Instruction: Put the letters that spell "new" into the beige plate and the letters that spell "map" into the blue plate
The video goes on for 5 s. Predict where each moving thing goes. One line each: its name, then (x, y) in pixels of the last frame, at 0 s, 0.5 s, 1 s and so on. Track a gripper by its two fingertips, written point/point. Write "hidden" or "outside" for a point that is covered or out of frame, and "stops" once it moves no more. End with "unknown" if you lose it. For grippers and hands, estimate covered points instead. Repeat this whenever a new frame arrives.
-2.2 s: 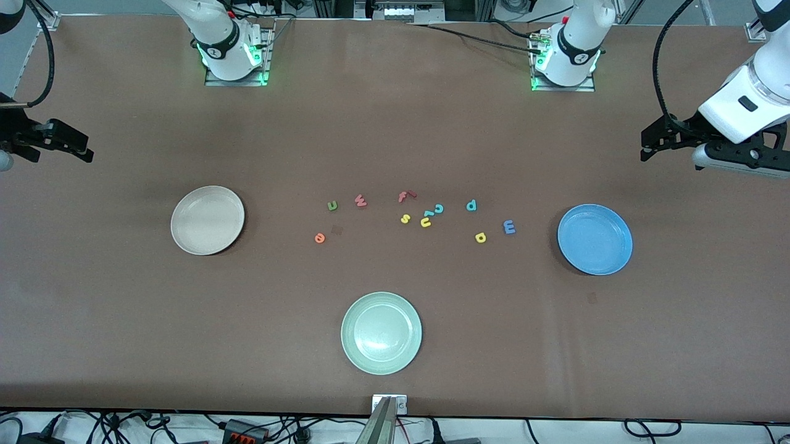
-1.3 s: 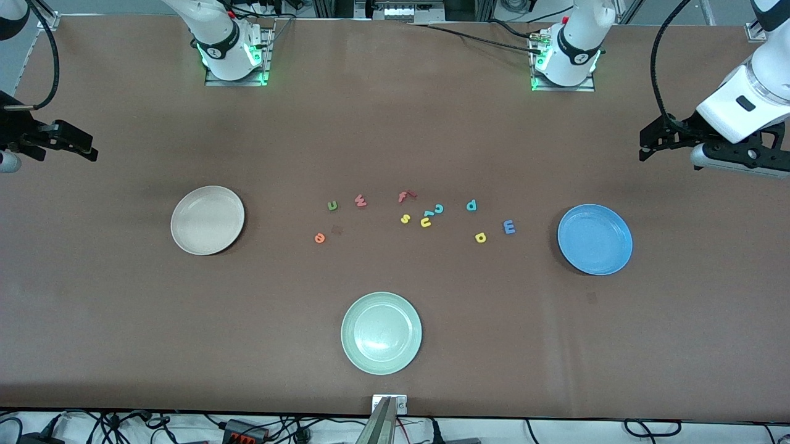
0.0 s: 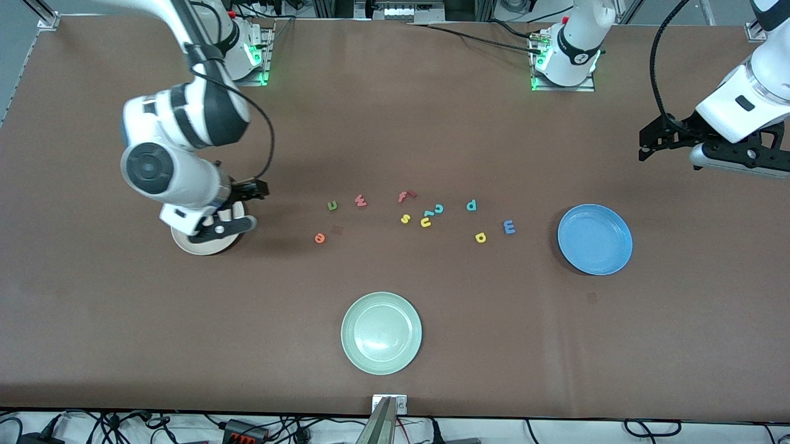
robot's left gripper: (641, 158)/(692, 166) (641, 157)/(692, 166) (641, 157)/(692, 166) (641, 157)/(691, 166) (641, 157)/(691, 166) (590, 165)/(635, 173) (531, 216)/(569, 215) (496, 226)/(527, 225) (498, 222)/(519, 221) (501, 226)/(515, 225) (516, 230)/(525, 230)
robot's right gripper: (223, 205)/(260, 196) (282, 211)/(315, 203) (308, 206)/(336, 202) (315, 204)/(340, 201) (319, 207)/(342, 204) (322, 207)/(340, 205) (327, 207)/(336, 206) (300, 216)/(310, 216) (217, 228)/(226, 229) (219, 220)/(228, 221) (208, 232)/(240, 234)

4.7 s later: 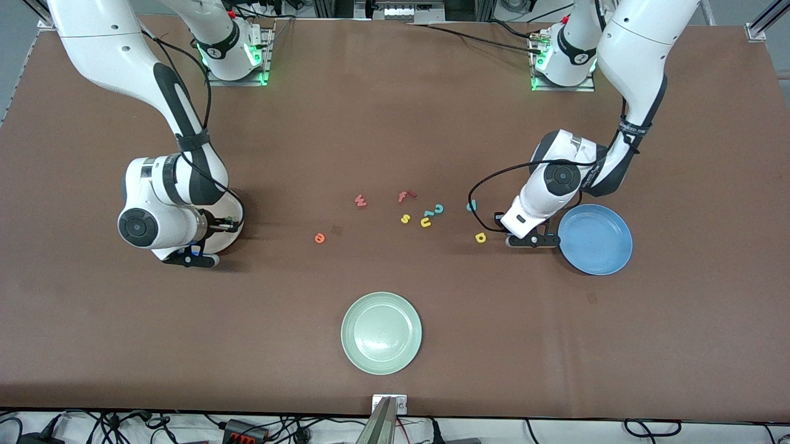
teal letter p: (472, 205) (472, 205) (472, 205) hidden hidden hidden hidden hidden hidden (592, 233) hidden
robot's left gripper: (506, 227)/(515, 227) (541, 226)/(551, 227) (592, 234)/(602, 236) (551, 230)/(581, 235) (477, 206)/(510, 208) (461, 205)/(484, 205) (466, 207)/(478, 207) (482, 210)/(492, 211) (563, 233)/(574, 235) (593, 236)/(603, 238) (582, 233)/(608, 240)
robot's right gripper: (213, 223)/(232, 225) (222, 241)/(256, 241) (265, 250)/(298, 246) (309, 245)/(337, 242) (313, 243)/(336, 243) (310, 241)/(333, 241) (316, 239)/(326, 240) (289, 241)/(298, 241) (197, 230)/(207, 229) (198, 224)/(210, 222) (209, 230)/(241, 221)

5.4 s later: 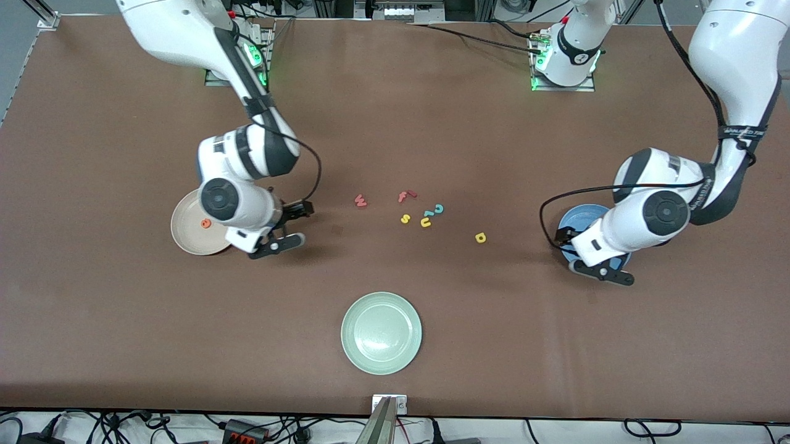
red letter w: (360, 201) (360, 201) hidden hidden hidden hidden hidden hidden hidden hidden (197, 216)
yellow letter a: (480, 237) hidden hidden hidden hidden hidden hidden hidden (569, 241) stops
robot's left gripper: (562, 243)/(597, 252) (499, 246)/(533, 246) (474, 240)/(494, 238) (473, 239)/(485, 238) (485, 240)/(494, 239) (559, 241)/(570, 241) (577, 235)/(596, 237) (575, 238)/(614, 242) (611, 209)/(657, 214) (645, 160)/(697, 165) (646, 149)/(698, 153)
robot's right gripper: (274, 224)/(305, 214) (322, 217)/(351, 203) (345, 209)/(369, 196) (350, 206)/(368, 196) (353, 205)/(363, 199) (340, 215)/(348, 211) (256, 225)/(266, 223) (198, 218)/(207, 217) (191, 212)/(201, 211) (180, 217)/(203, 214) (147, 231)/(184, 229)

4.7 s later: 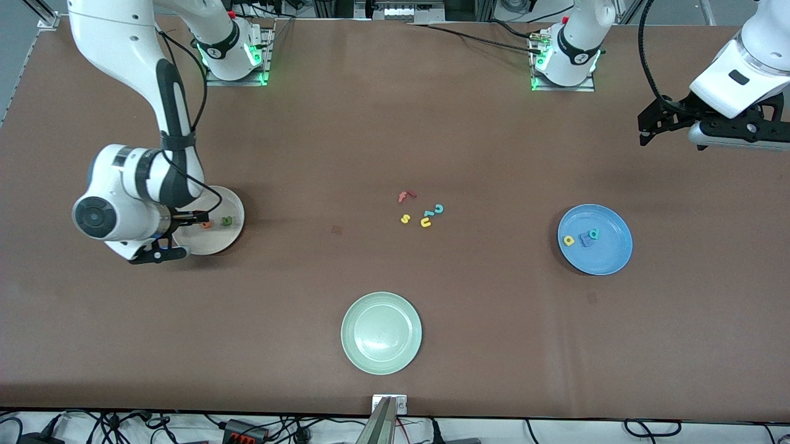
robot's left gripper: (643, 143)/(695, 147) (649, 156)/(700, 160) (649, 154)/(697, 157) (645, 150)/(693, 155) (649, 150)/(698, 156) (648, 150)/(697, 157) (642, 155)/(691, 162) (635, 166)/(686, 173) (643, 166)/(695, 174) stops
robot's right gripper: (169, 223)/(202, 219) (133, 236)/(173, 233) (151, 237)/(190, 239) (108, 219)/(152, 223) (23, 187)/(71, 190) (32, 177)/(80, 179) (33, 156)/(82, 158) stops

